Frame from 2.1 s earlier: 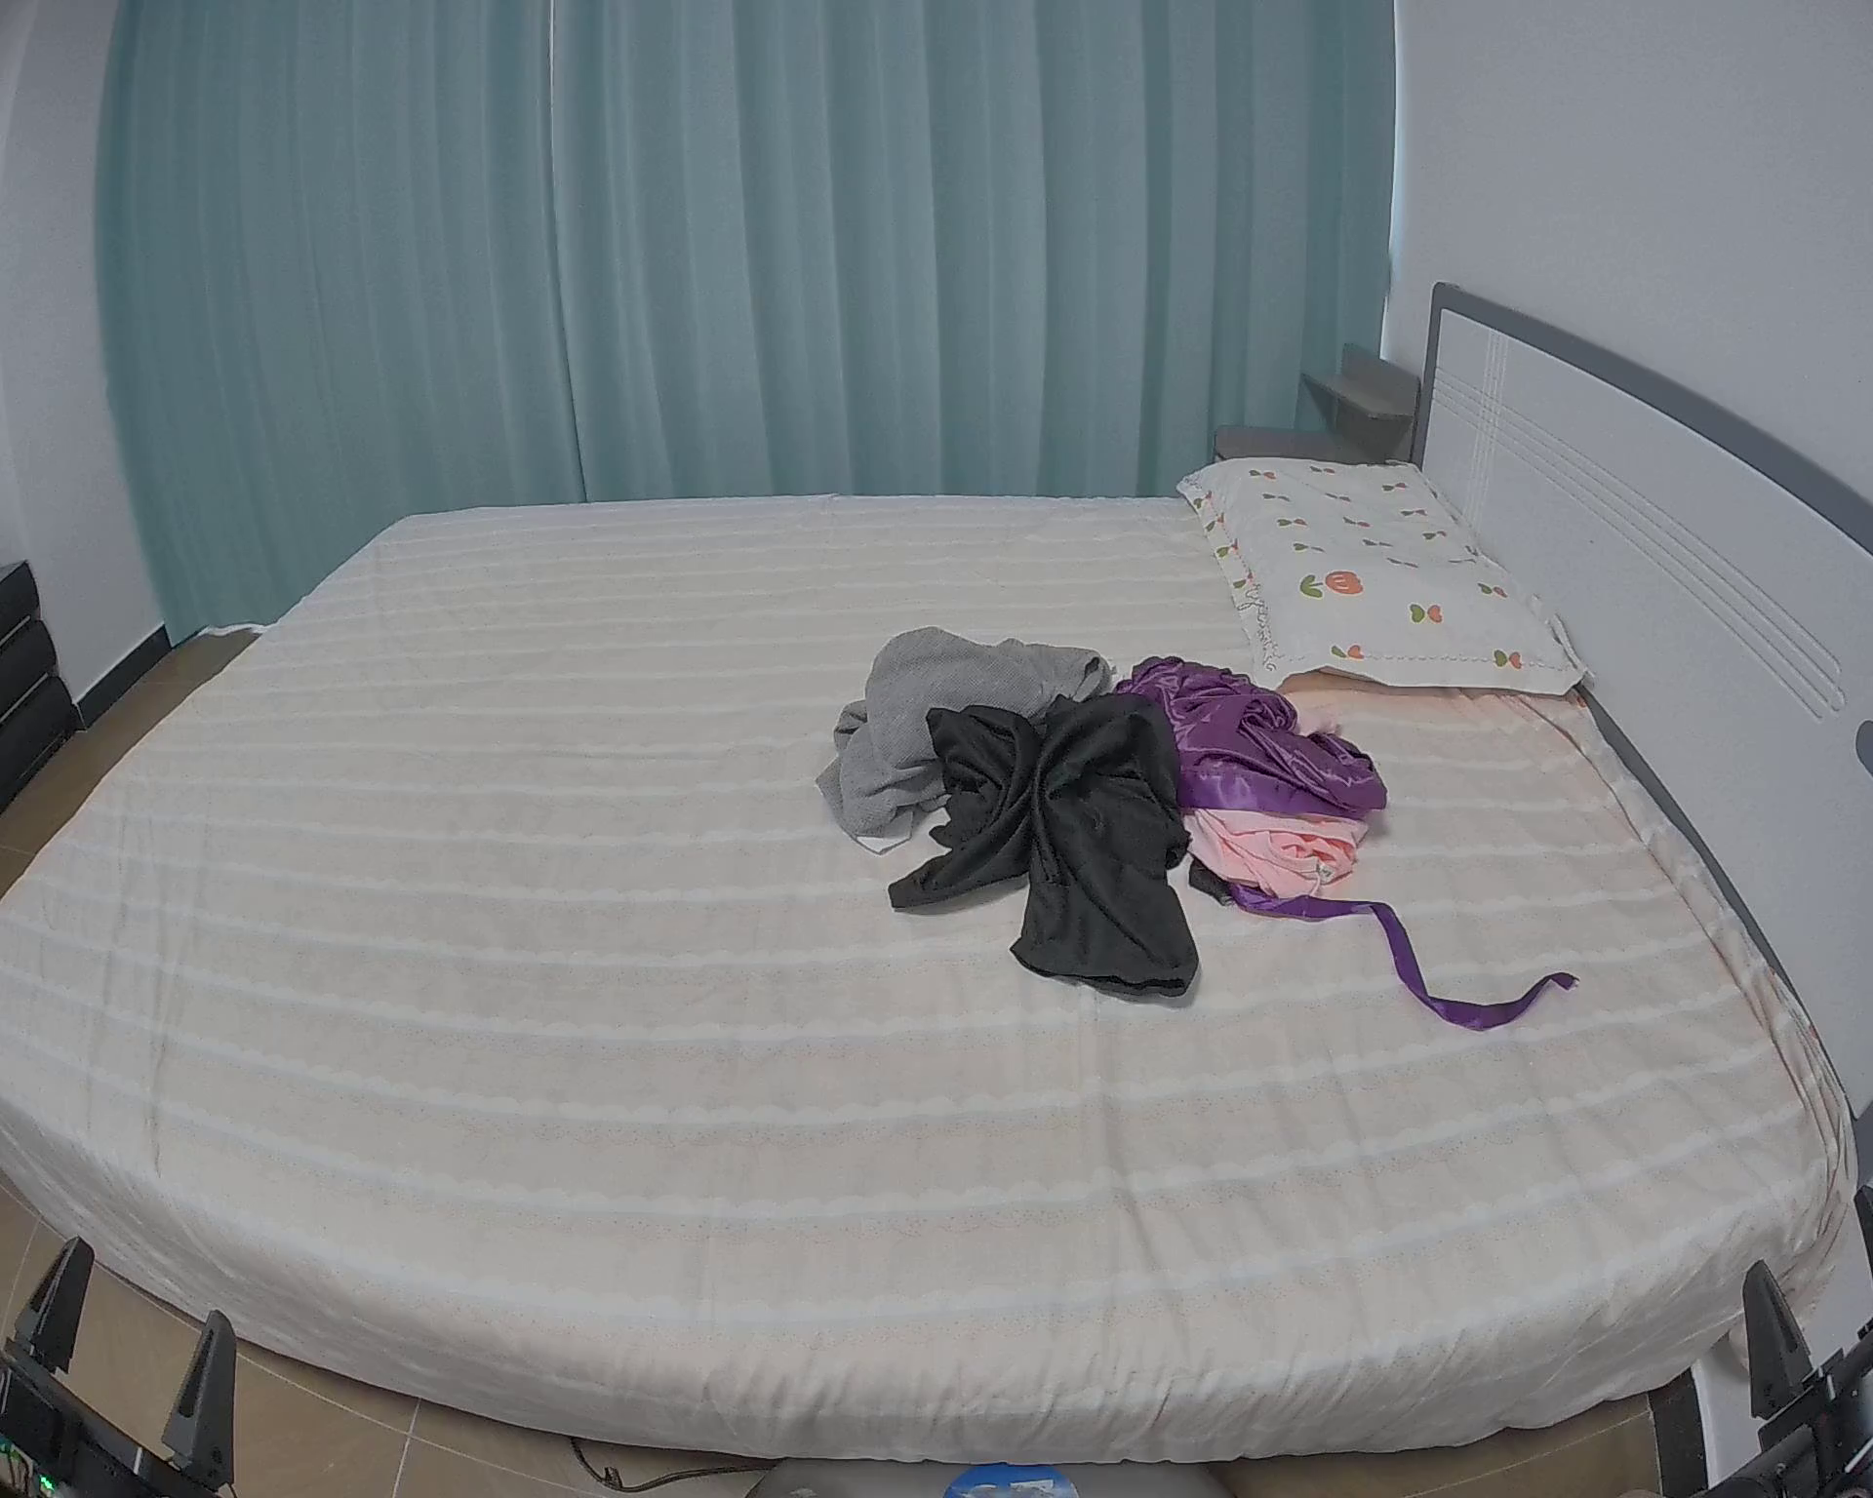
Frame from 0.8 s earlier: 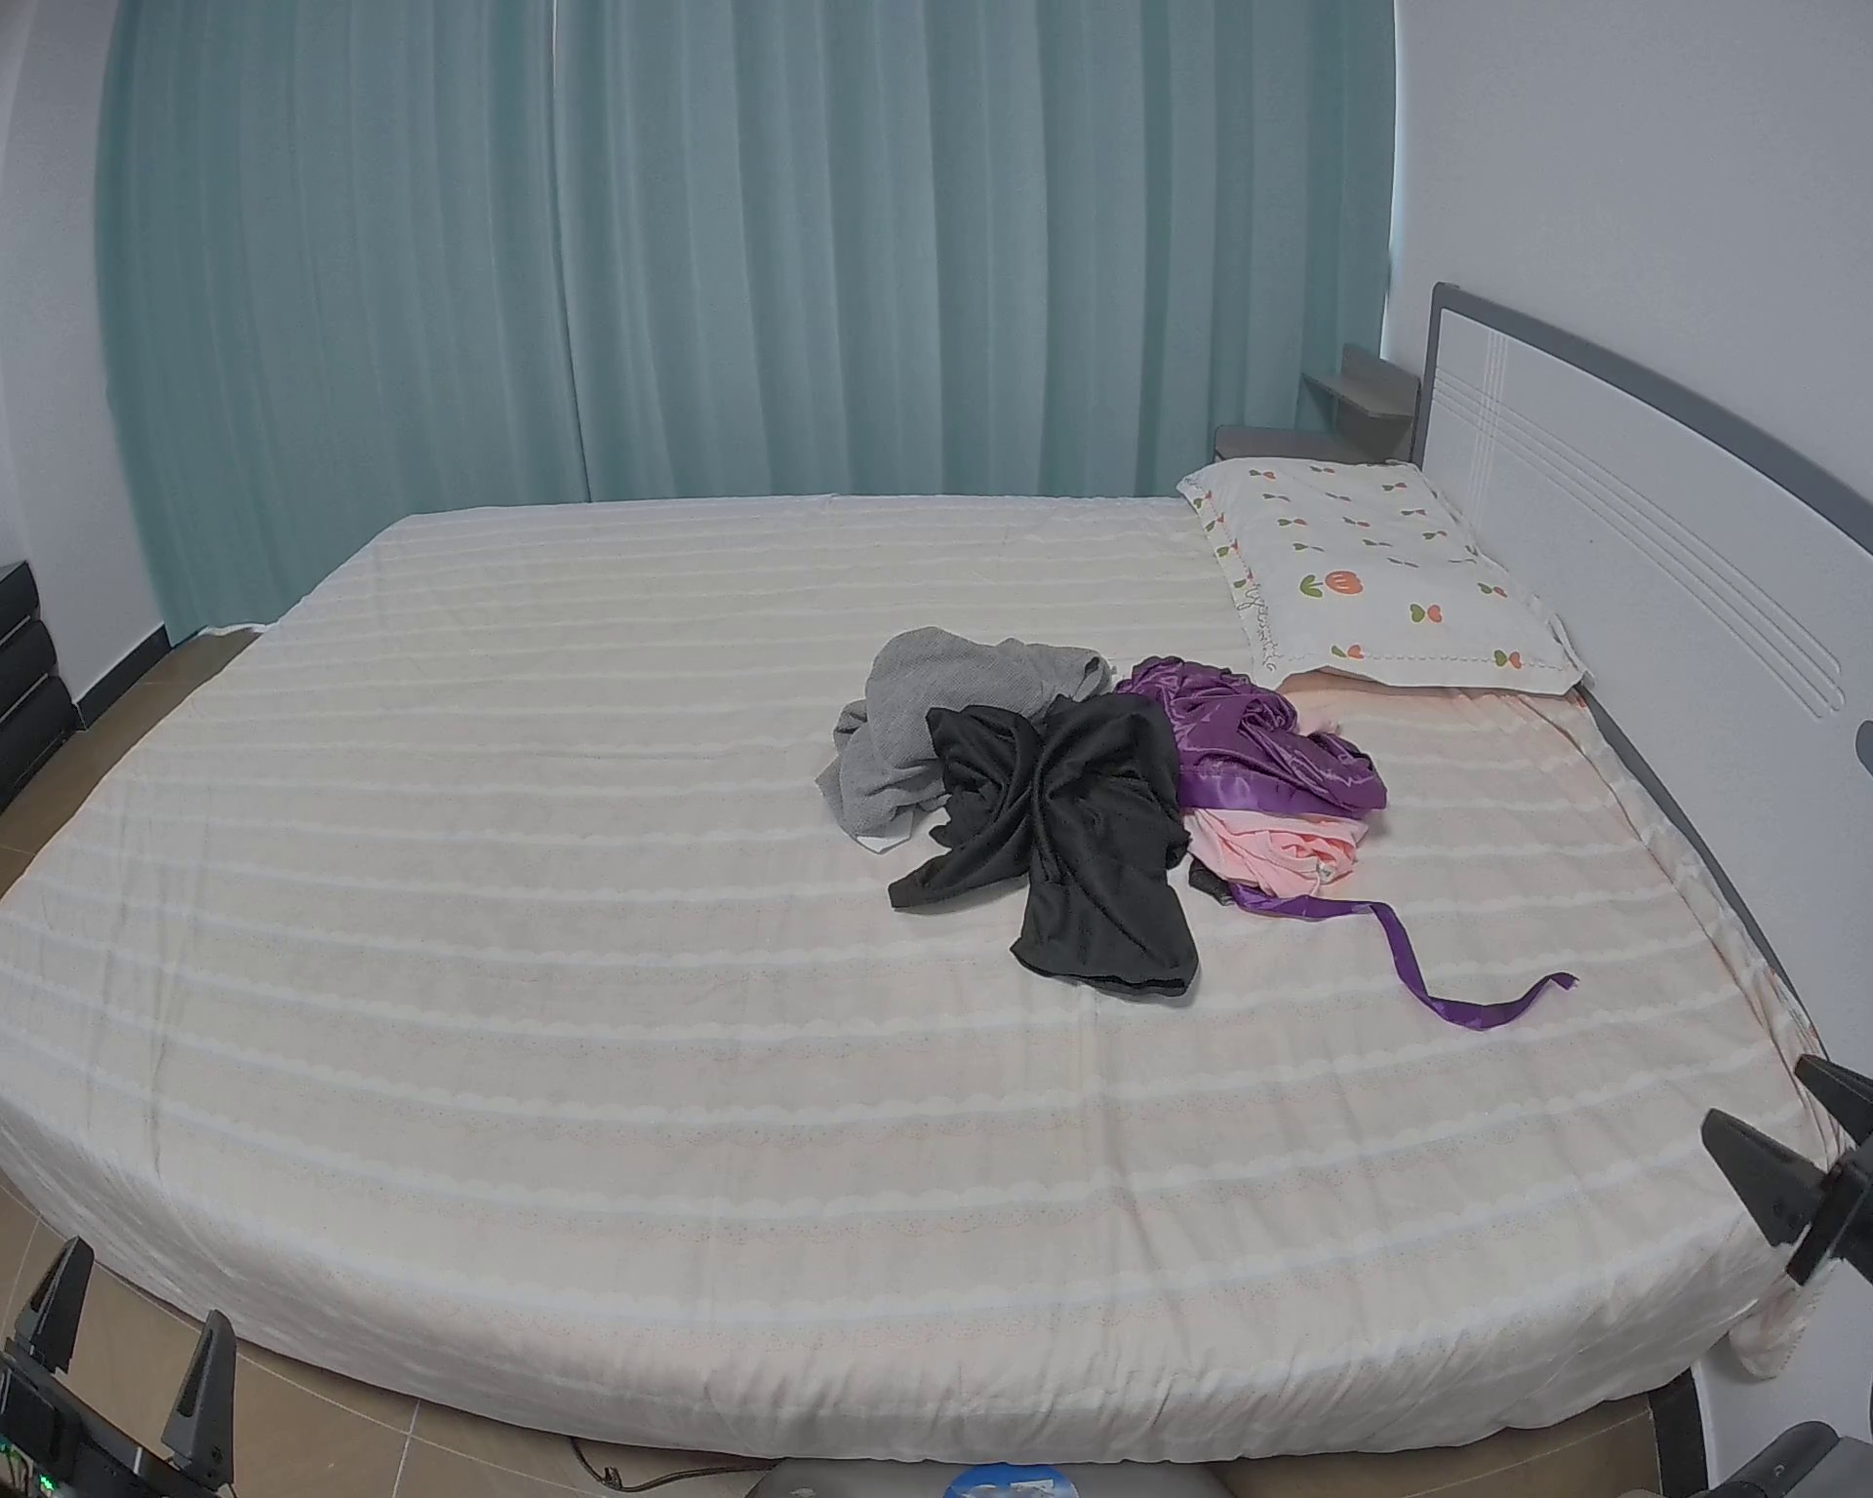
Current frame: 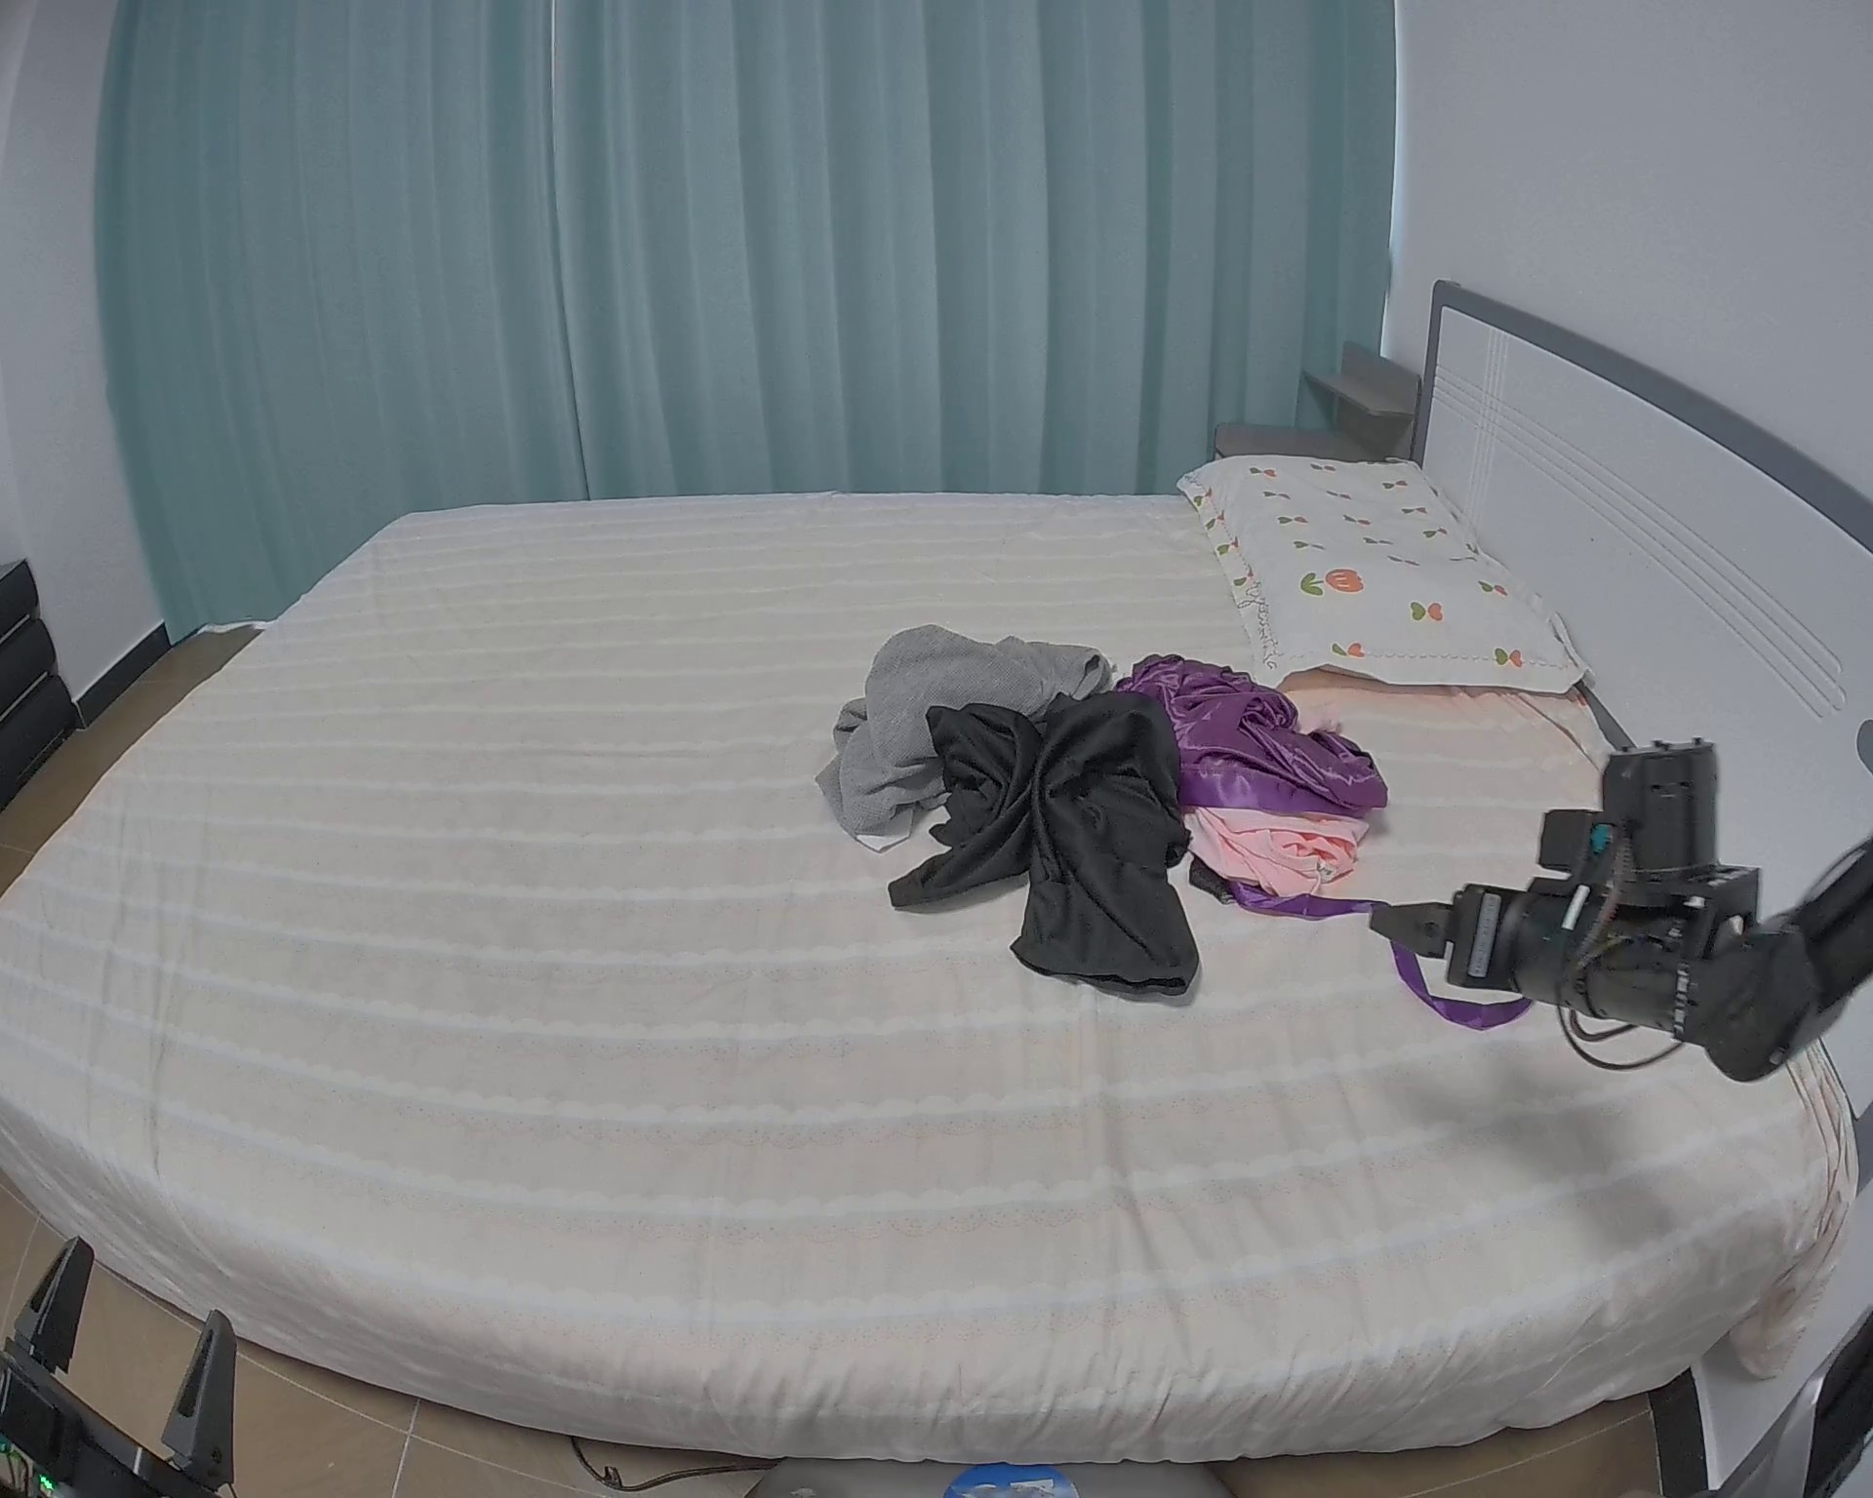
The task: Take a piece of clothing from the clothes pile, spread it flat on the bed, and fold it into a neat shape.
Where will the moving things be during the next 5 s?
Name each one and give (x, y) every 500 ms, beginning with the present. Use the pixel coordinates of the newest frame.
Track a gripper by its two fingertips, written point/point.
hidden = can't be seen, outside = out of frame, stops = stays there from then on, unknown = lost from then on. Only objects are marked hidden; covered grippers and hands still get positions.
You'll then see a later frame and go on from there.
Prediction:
black shirt: (1065, 828) (1065, 828) (1065, 828) (1065, 828) (1069, 841) (1076, 862) (1126, 889) (1141, 919) (1143, 948) (1144, 962) (1142, 965)
robot's right gripper: (1373, 921)/(1484, 935) (1197, 884)/(1300, 915) (1112, 948)/(1212, 980) (1145, 957)/(1153, 960) (1157, 972)/(1163, 976) (1195, 965)/(1202, 970) (1267, 777)/(1273, 784) (1358, 757)/(1362, 764) (1348, 830)/(1352, 836) (1353, 851)/(1358, 857) (1348, 867)/(1353, 873)

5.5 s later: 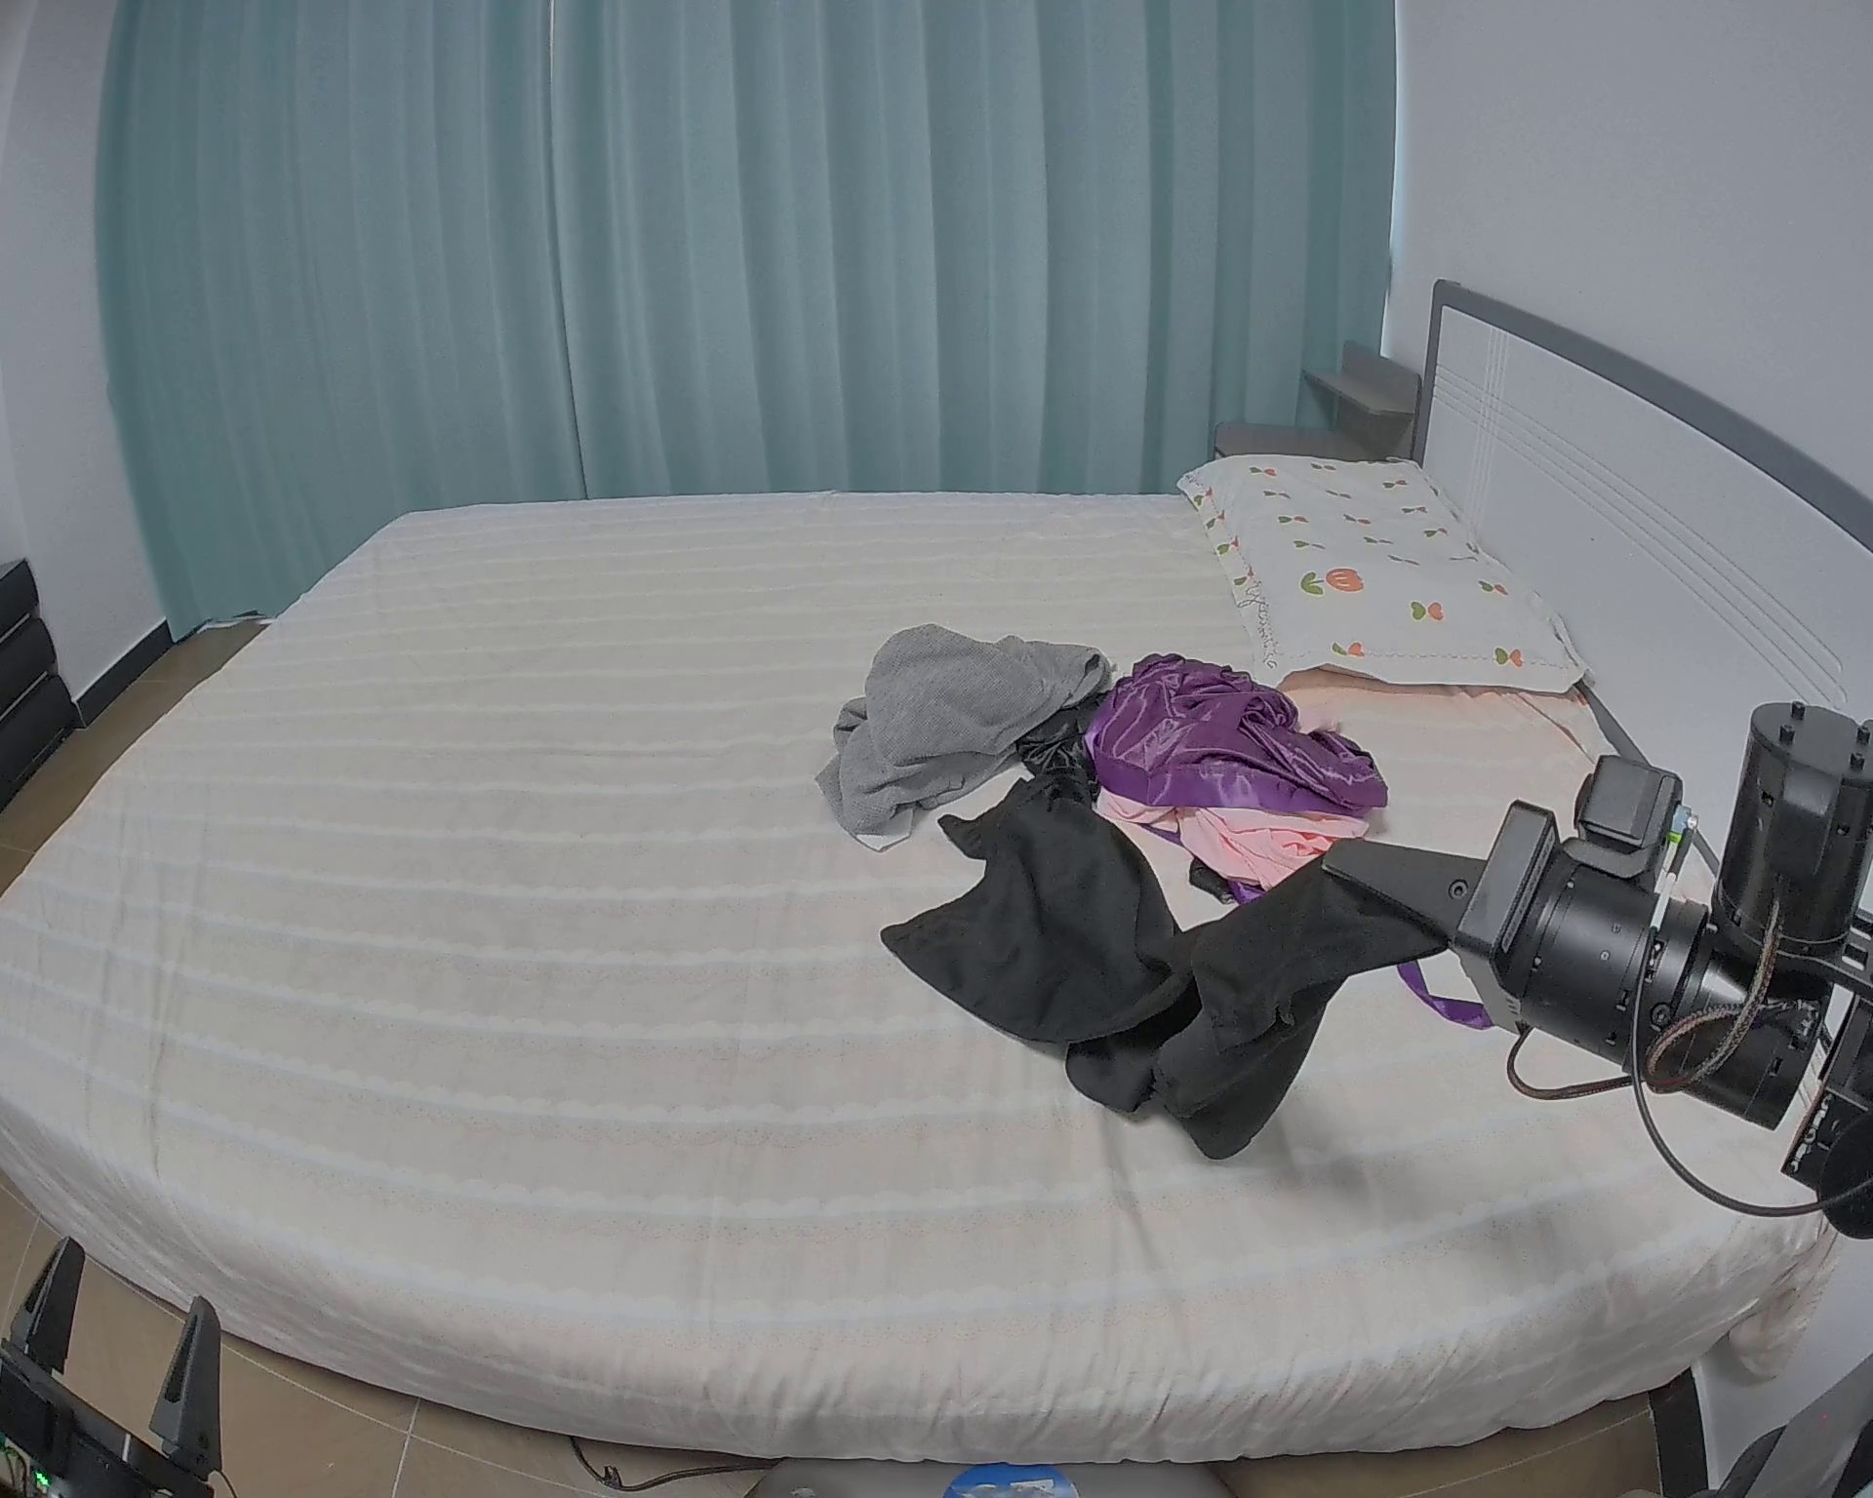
black shirt: (1141, 968) (1138, 971) (1138, 971) (1150, 957) (1172, 943) (1194, 930) (1213, 918) (1218, 918) (1219, 932) (1215, 930) (1157, 882)
robot's left gripper: (81, 1246)/(206, 1305) outside/(31, 1140) (125, 1086)/(241, 1138) (346, 1112)/(481, 1168) (665, 1106)/(814, 1080) (831, 1097)/(967, 1054) (853, 1064)/(986, 1082) (907, 1002)/(1031, 1030) (958, 993)/(978, 996) (895, 953)/(903, 952) (732, 715)/(740, 709)
robot's right gripper: (1335, 857)/(1340, 864) (1317, 867)/(1322, 873) (1321, 863)/(1326, 869) (1355, 839)/(1359, 845) (1379, 763)/(1382, 769) (1412, 710)/(1414, 716) (1420, 703)/(1422, 710) (1425, 693)/(1427, 700) (1425, 701)/(1427, 708) (1416, 710)/(1420, 717) (1449, 469)/(1452, 477)

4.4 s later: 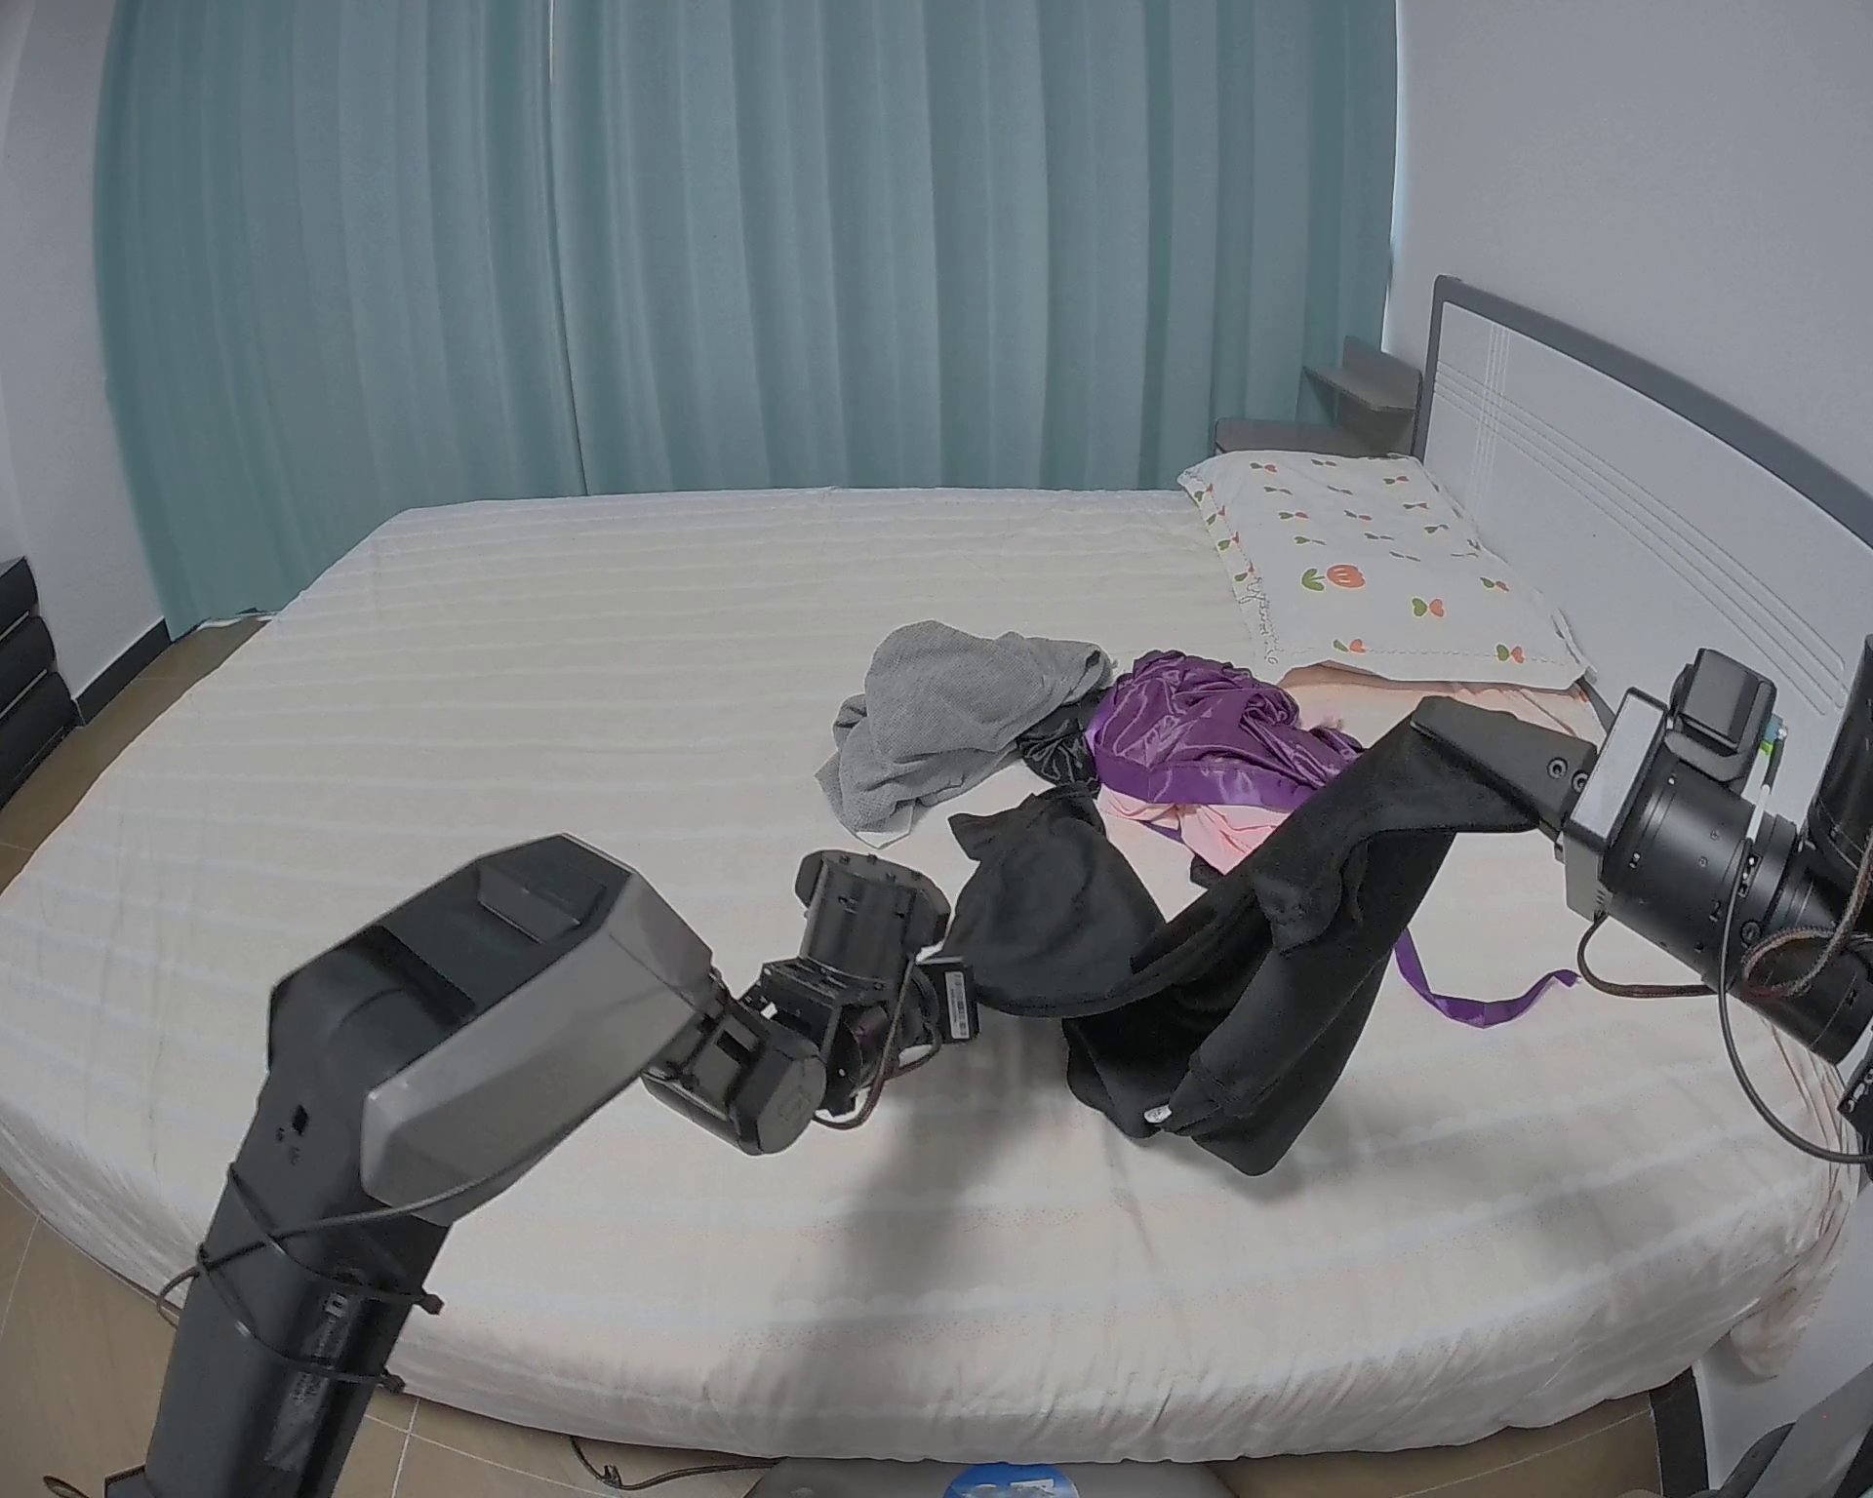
black shirt: (1220, 942) (1172, 891) (1087, 928) (1013, 1033) (979, 1062) (965, 1058) (968, 1051) (989, 1054) (1010, 1056) (1045, 1071) (1063, 1087)
robot's left gripper: (917, 976)/(924, 975) (772, 744)/(780, 739) (657, 768)/(665, 762) (617, 1012)/(625, 1008) (608, 1109)/(615, 1105) (609, 1120)/(616, 1116) (617, 1108)/(624, 1104) (628, 1104)/(635, 1100) (631, 1107)/(638, 1103) stops
robot's right gripper: (1423, 716)/(1426, 722) (1442, 488)/(1445, 496) (1386, 712)/(1390, 718) (1346, 952)/(1351, 957) (1357, 1005)/(1362, 1010) (1347, 1017)/(1351, 1022) (1349, 1015)/(1354, 1019) (1347, 1017)/(1352, 1021) (1344, 1019)/(1349, 1023) (1344, 1013)/(1349, 1017) (1351, 988)/(1356, 993)

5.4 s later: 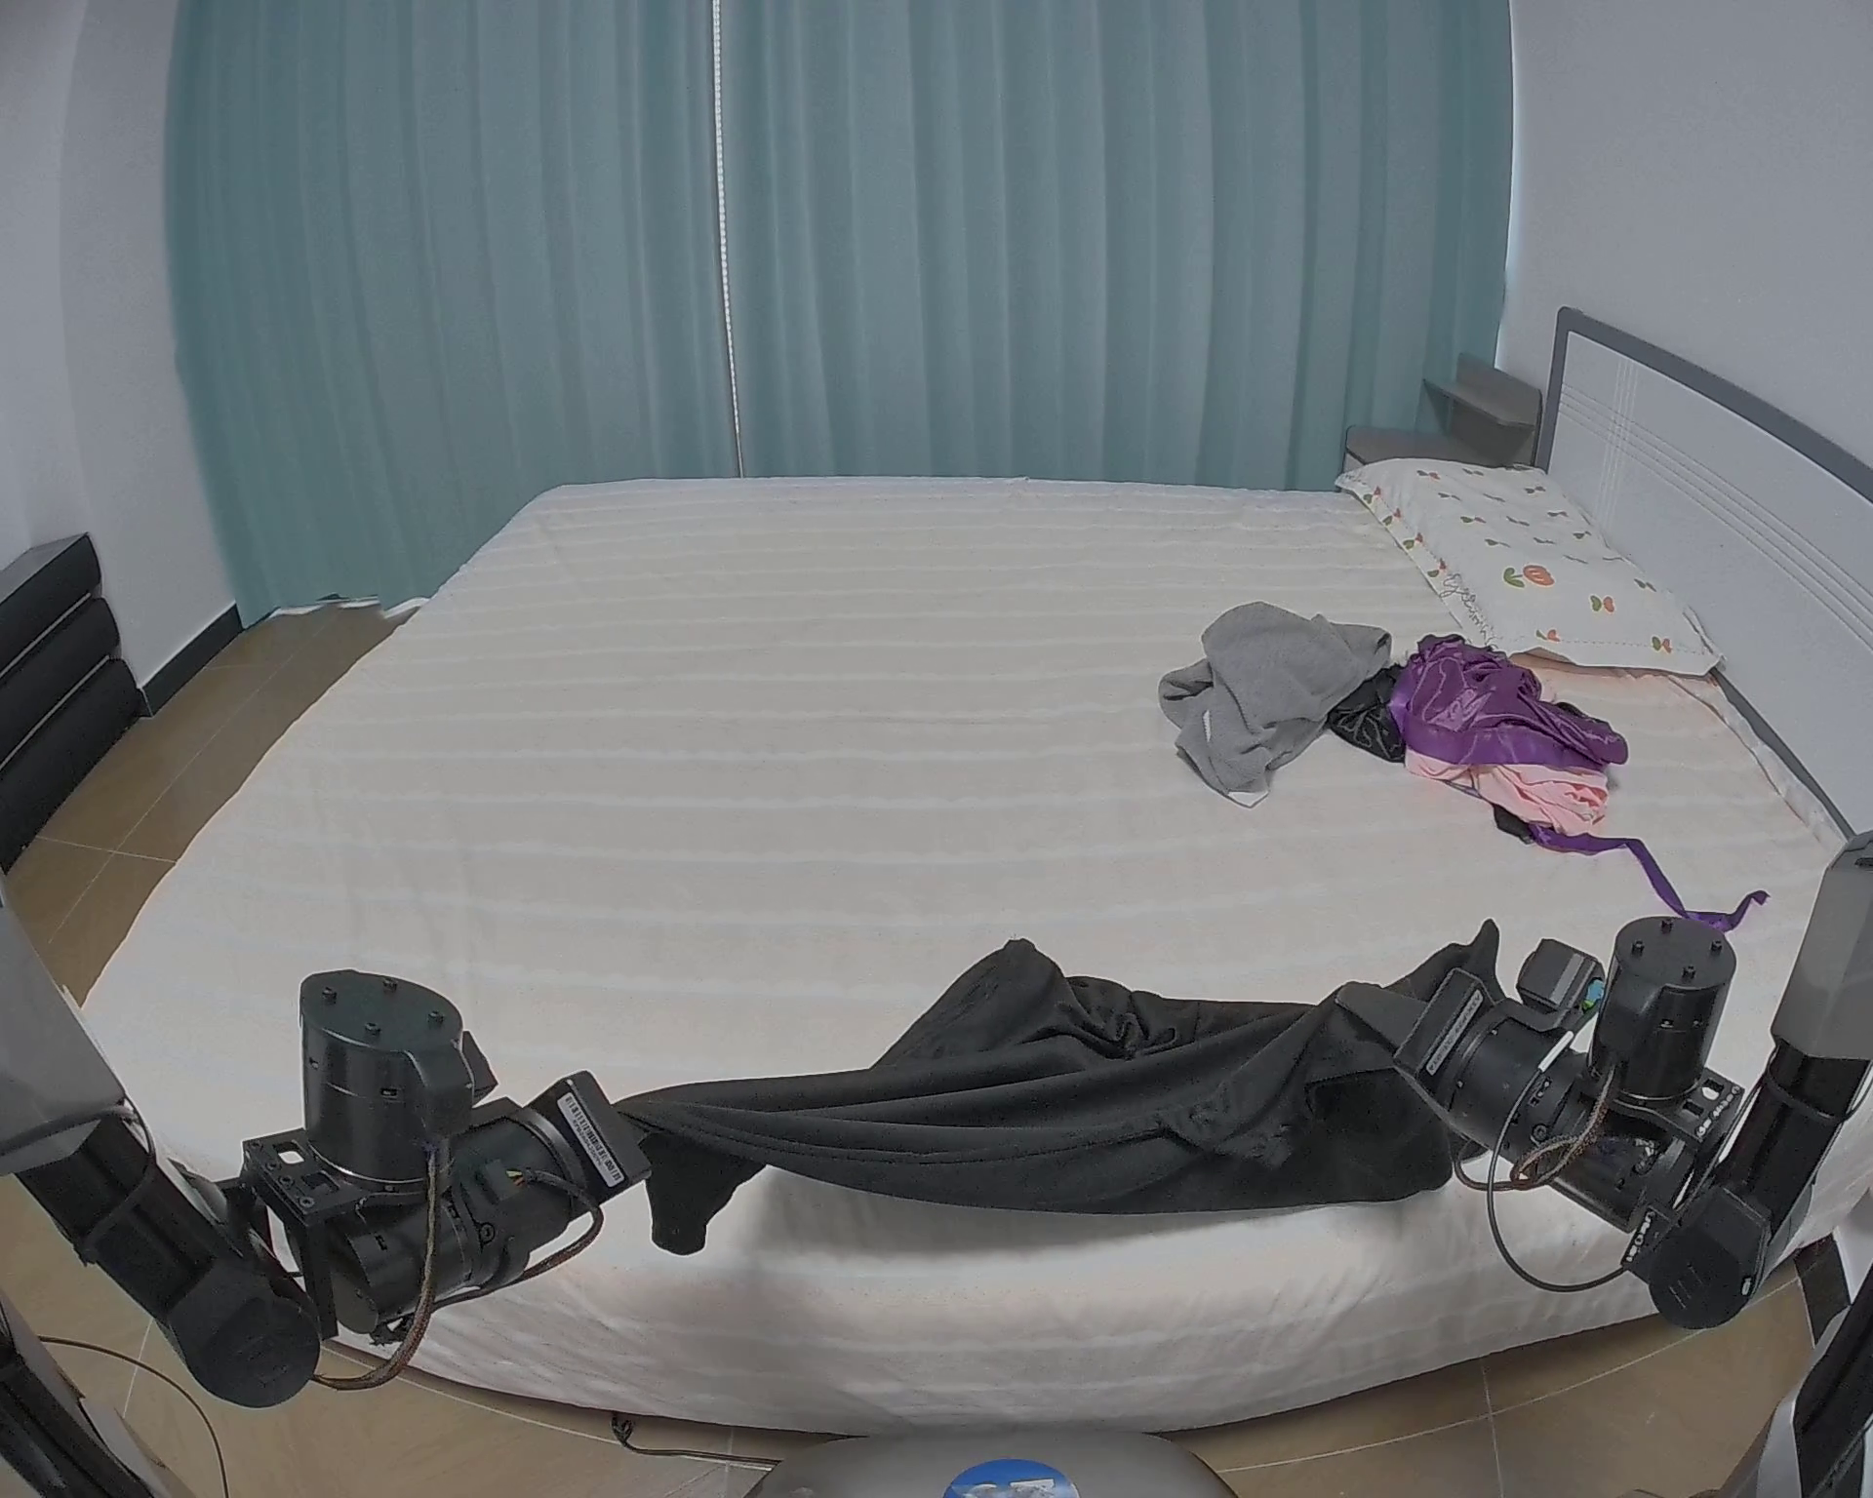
black shirt: (1077, 1100) (1077, 1098) (1077, 1095) (1065, 1065) (1097, 963) (1001, 822) (1007, 868) (1007, 941) (997, 1037) (986, 1117) (983, 1132)
robot's left gripper: (643, 1122)/(650, 1118) (648, 1127)/(655, 1123) (653, 1132)/(660, 1128) (618, 1086)/(626, 1082) (506, 903)/(514, 899) (496, 619)/(504, 611) (597, 633)/(605, 625) (636, 665)/(643, 659) (688, 776)/(695, 771) (678, 934)/(768, 865) (637, 908)/(726, 828)
robot's right gripper: (1349, 995)/(1353, 1000) (1345, 1004)/(1349, 1009) (1345, 1008)/(1350, 1012) (1423, 916)/(1426, 921) (1587, 668)/(1588, 675) (1580, 437)/(1582, 445) (1491, 495)/(1495, 503) (1445, 530)/(1449, 537) (1366, 663)/(1371, 668) (1264, 795)/(1346, 859) (1304, 781)/(1379, 851)

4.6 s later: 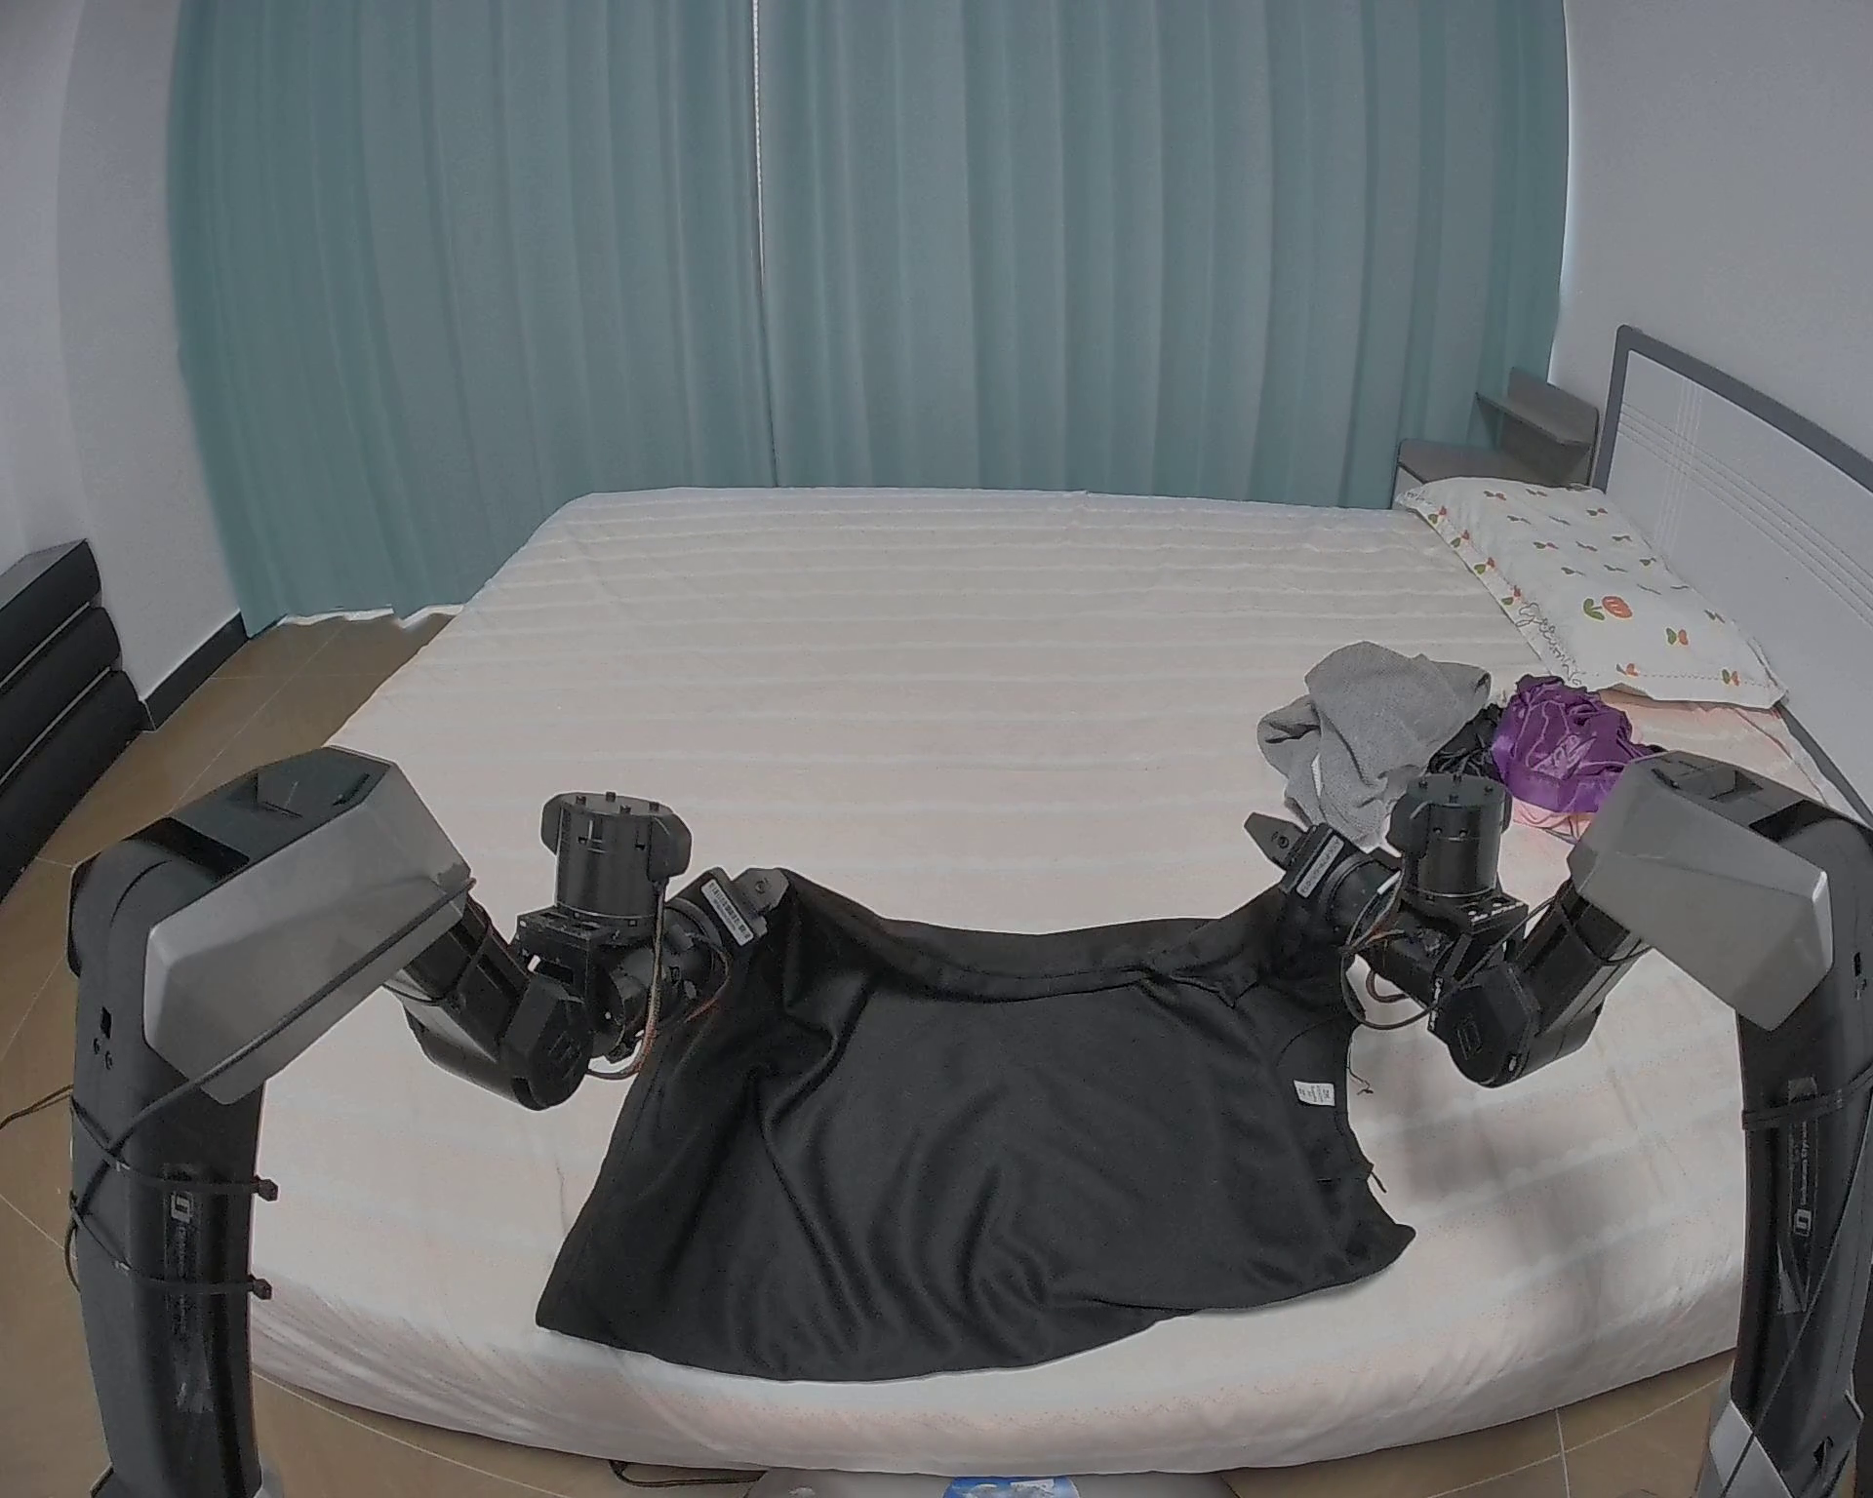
black shirt: (983, 1132) (983, 1132) (983, 1132) (983, 1132) (978, 1074) (980, 1047) (941, 1060) (925, 1065) stops
robot's left gripper: (677, 958)/(775, 885) (631, 914)/(720, 834) (625, 1009)/(714, 930) (572, 1148)/(663, 1062) (574, 1250)/(659, 1161) (588, 1253)/(671, 1159) (574, 1250)/(660, 1160) (527, 1247)/(624, 1176) (487, 1241)/(577, 1167) (529, 1203)/(541, 1195) (514, 1185)/(520, 1180)
robot's right gripper: (1259, 825)/(1342, 888) (1306, 790)/(1380, 861) (1308, 882)/(1383, 949) (1357, 992)/(1426, 1060) (1359, 1079)/(1426, 1148) (1334, 1105)/(1405, 1169) (1330, 1107)/(1403, 1171) (1327, 1112)/(1400, 1174) (1325, 1114)/(1399, 1176) (1311, 1129)/(1387, 1188) (1265, 1181)/(1358, 1216)

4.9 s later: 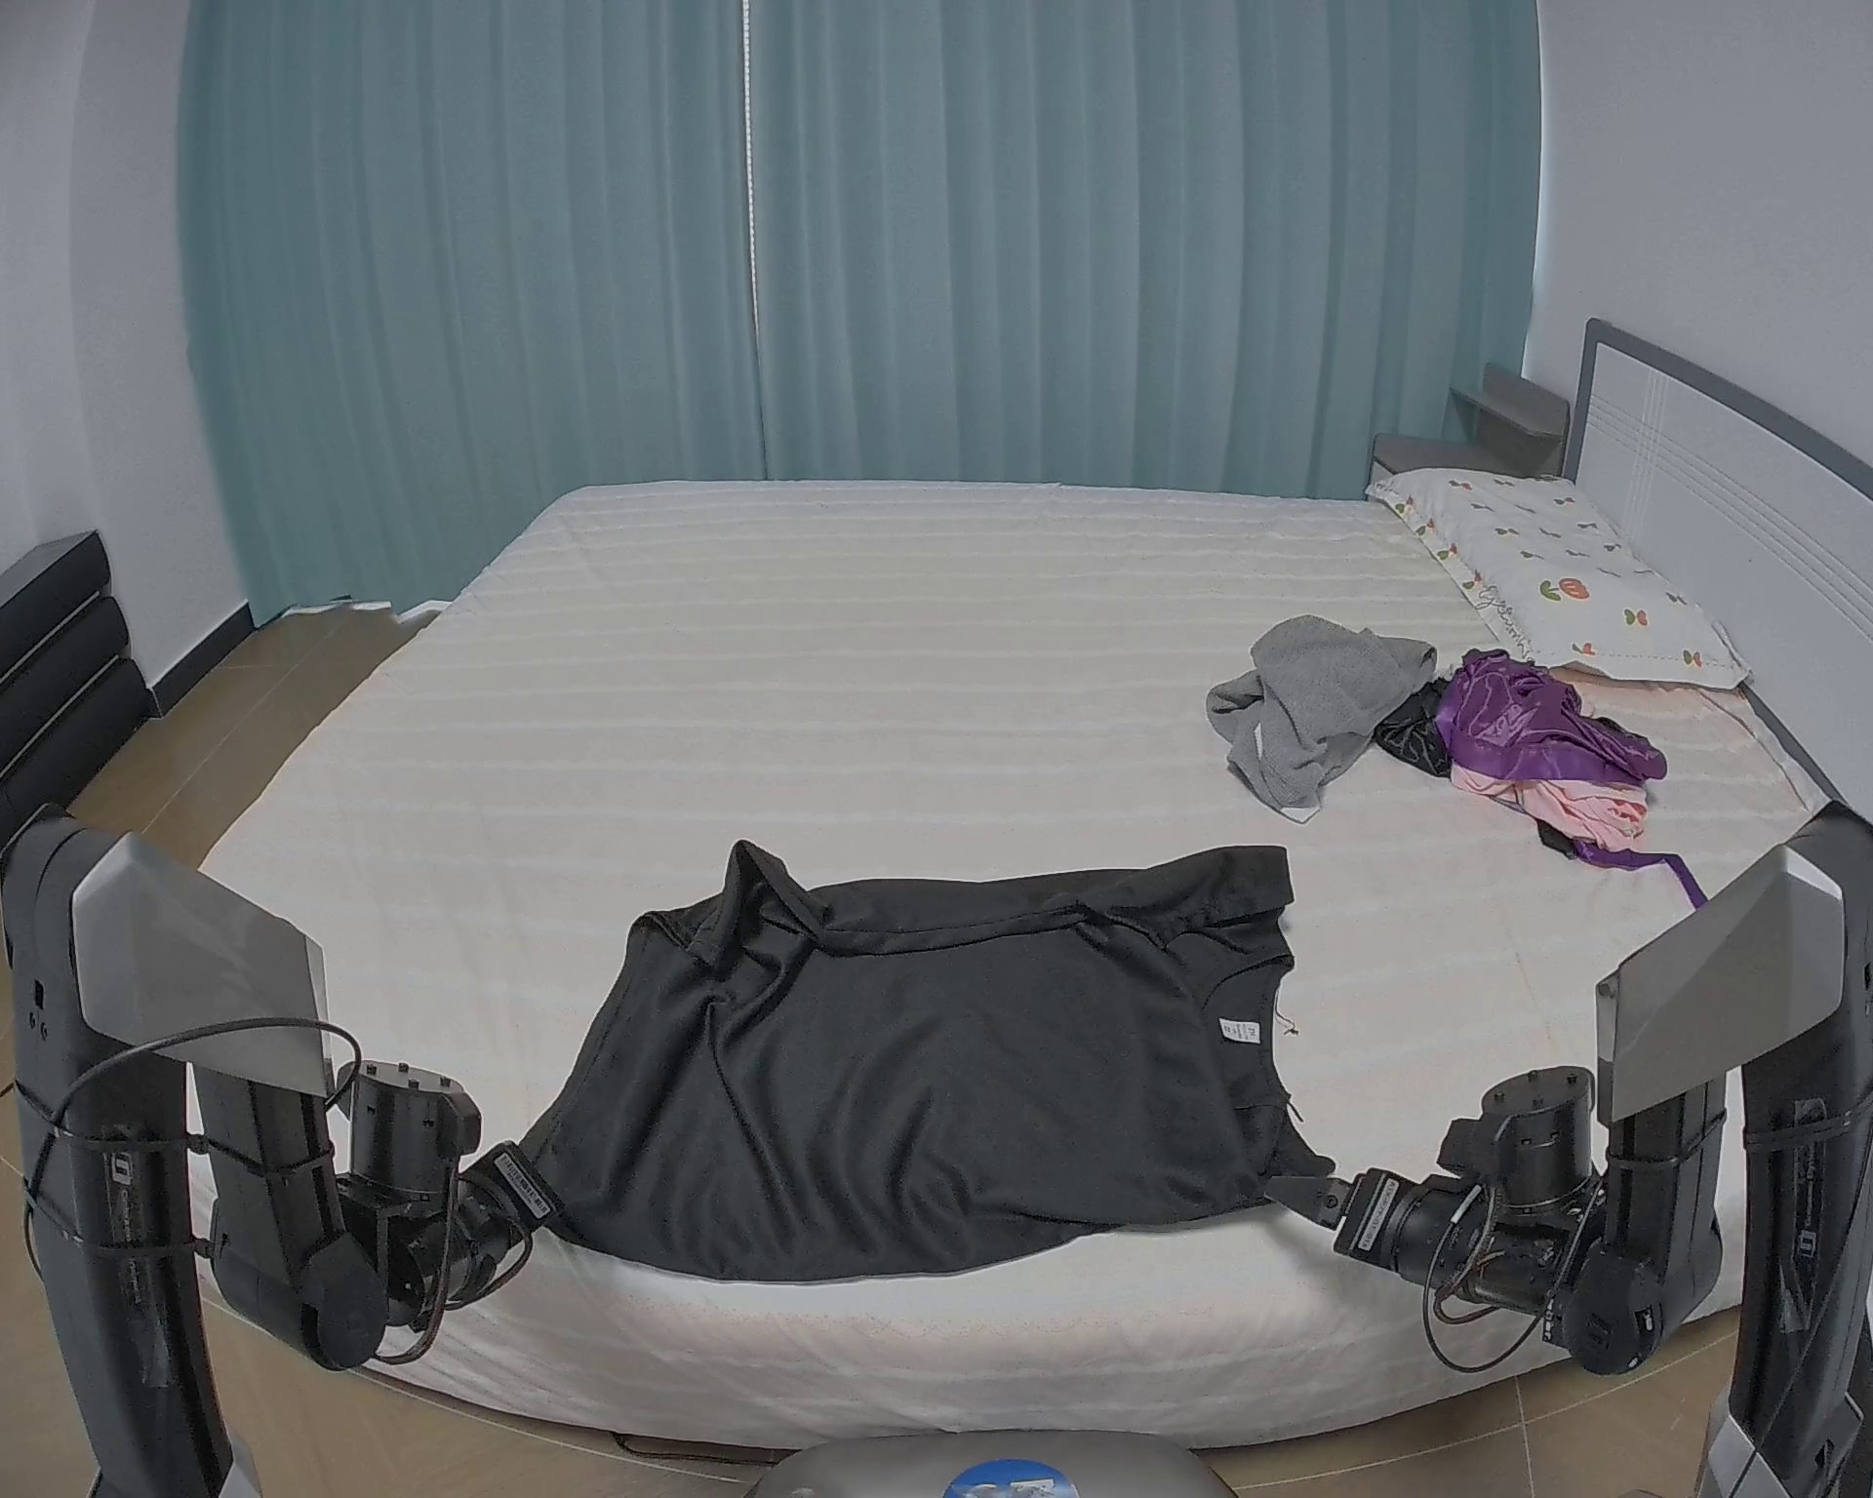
black shirt: (925, 1065) (919, 1061) (911, 1045) (906, 1031) (904, 1030) (904, 1030) (904, 1030) (906, 1030) (914, 1037) (932, 1056) (942, 1075)
robot's left gripper: (520, 1195)/(525, 1191) (513, 1179)/(518, 1175) (511, 1174)/(517, 1169) (512, 1149)/(517, 1144) (518, 1163)/(524, 1158) (518, 1168)/(523, 1164) (518, 1168)/(523, 1163) (519, 1167)/(524, 1163) (516, 1171)/(521, 1166) (509, 1178)/(515, 1174) (498, 1189)/(504, 1185)
robot's right gripper: (1275, 1186)/(1367, 1223) (1231, 1135)/(1321, 1169) (1260, 1069)/(1267, 1072) (1253, 1004)/(1277, 1018) (1234, 993)/(1319, 1043) (1265, 1028)/(1356, 1049) (1218, 1094)/(1315, 1093) (1236, 1074)/(1273, 1074) (1282, 1105)/(1287, 1106) (1352, 1167)/(1356, 1168) (1389, 1230)/(1394, 1232)

